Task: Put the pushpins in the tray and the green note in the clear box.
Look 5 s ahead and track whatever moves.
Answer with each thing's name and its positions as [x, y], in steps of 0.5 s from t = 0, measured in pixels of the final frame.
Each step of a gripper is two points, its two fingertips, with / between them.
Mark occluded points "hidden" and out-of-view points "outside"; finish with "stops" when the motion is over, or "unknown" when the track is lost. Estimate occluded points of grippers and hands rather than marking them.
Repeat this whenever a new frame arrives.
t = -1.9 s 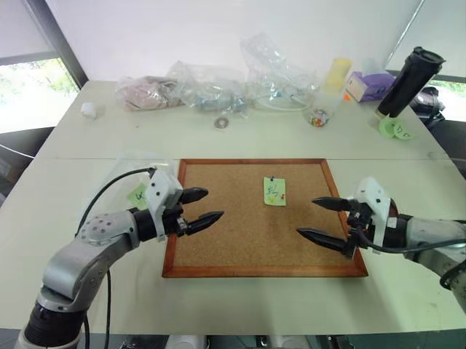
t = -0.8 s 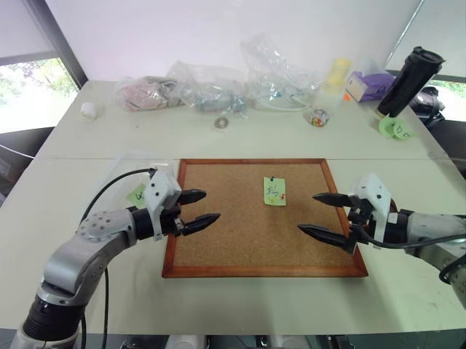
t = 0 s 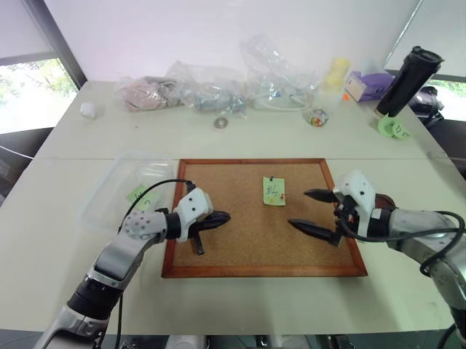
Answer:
right gripper: [288, 220]/[304, 193] [279, 196]/[300, 178] [263, 185]/[282, 173] [265, 178]/[269, 176] [275, 170]/[278, 168] [316, 160]/[320, 158] [372, 193]/[376, 191] [371, 199]/[374, 198] [364, 204]/[381, 198] [321, 199]/[345, 185] [279, 206]/[300, 188]

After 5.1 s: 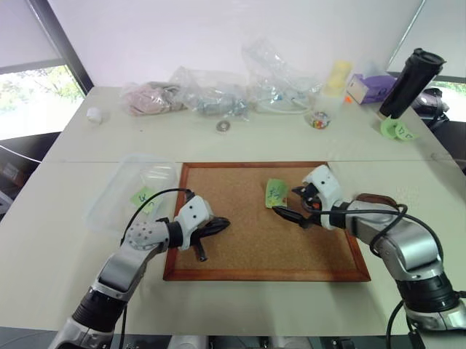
red pushpin: [284, 200] hidden hidden hidden hidden hidden hidden [373, 211] hidden hidden hidden
right gripper: [272, 208]/[291, 190] [281, 195]/[285, 192] [287, 181]/[291, 179] [338, 181]/[342, 180] [389, 197]/[393, 195] [377, 204]/[382, 202] [366, 206]/[377, 202] [362, 185]/[382, 182] [278, 204]/[291, 191] [264, 210]/[277, 198] [271, 204]/[275, 201]

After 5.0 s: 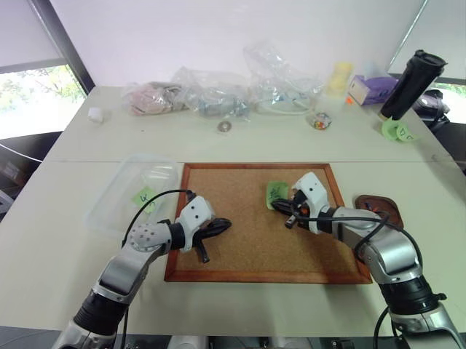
green paper note: [277, 196] [279, 188] [266, 199] [259, 197] [256, 194] [255, 196] [250, 203] [245, 204] [247, 208] [249, 211] [248, 213]
red pushpin: hidden hidden hidden hidden hidden hidden hidden [373, 209] [368, 208] [364, 207] [361, 207]
yellow pushpin: [273, 204] hidden hidden hidden hidden hidden hidden hidden hidden [374, 204] [371, 202]
left gripper: [232, 223]/[229, 220] [232, 223]/[229, 220] [235, 219]/[231, 213] [253, 201]/[237, 179] [256, 189]/[246, 180] [253, 190]/[248, 187] [247, 195]/[242, 191] [241, 195]/[237, 190] [244, 198]/[239, 193] [246, 201]/[241, 196] [245, 203]/[241, 199]
right gripper: [271, 204]/[275, 201] [273, 197]/[277, 194] [263, 209]/[266, 206] [257, 209]/[259, 206] [253, 207]/[256, 204] [252, 204]/[255, 200] [280, 180]/[284, 176] [326, 170]/[332, 166] [343, 189]/[359, 183] [360, 208]/[386, 200] [364, 204]/[395, 198]

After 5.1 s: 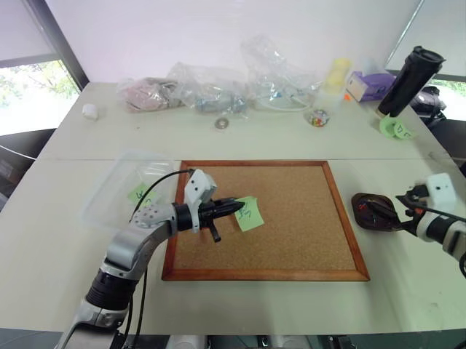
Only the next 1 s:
green paper note: [248, 214] [252, 202] [179, 136]
left gripper: [245, 204]/[240, 199] [250, 191]/[245, 187] [171, 127]/[166, 123]
right gripper: [365, 202]/[395, 196] [317, 196]/[337, 174] [270, 217]/[282, 188]

